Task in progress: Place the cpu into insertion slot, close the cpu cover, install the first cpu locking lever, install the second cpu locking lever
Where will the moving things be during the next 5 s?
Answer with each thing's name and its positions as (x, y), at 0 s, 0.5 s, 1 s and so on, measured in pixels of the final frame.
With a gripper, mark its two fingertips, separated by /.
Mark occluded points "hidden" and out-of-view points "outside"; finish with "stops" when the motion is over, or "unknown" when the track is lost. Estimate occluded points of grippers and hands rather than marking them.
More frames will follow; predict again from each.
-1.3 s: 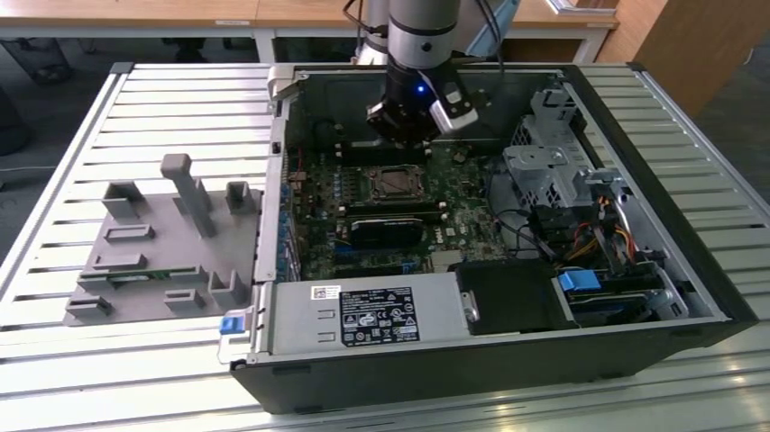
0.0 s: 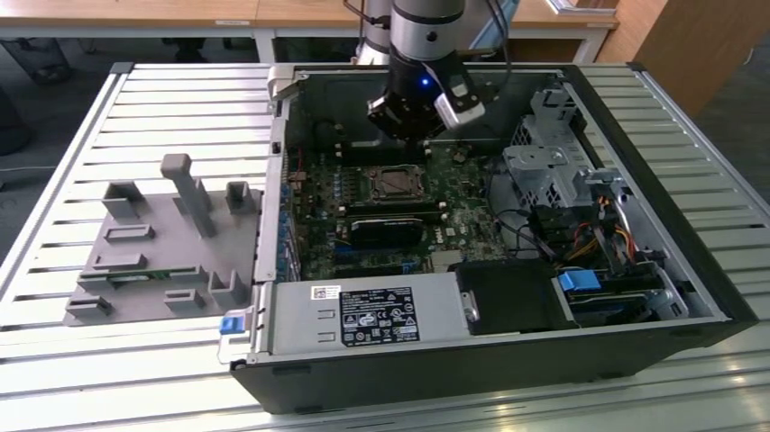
gripper: (410, 157)/(409, 157) (410, 162)/(410, 162) (411, 164)/(410, 164) (411, 166)/(411, 166) (412, 171)/(411, 171) (411, 174)/(411, 174) (410, 177)/(409, 177) (410, 181)/(409, 181) (409, 184)/(409, 184) (408, 188)/(407, 188) (394, 191)/(393, 191)

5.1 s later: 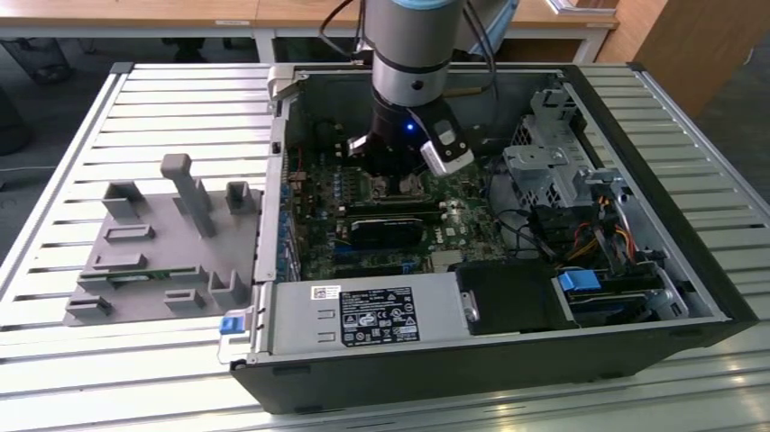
gripper: (393, 192)/(392, 192) (392, 195)/(391, 196) (387, 196)/(387, 196) (384, 196)/(384, 196) (382, 200)/(382, 200) (380, 200)/(380, 200) (377, 199)/(376, 199) stops

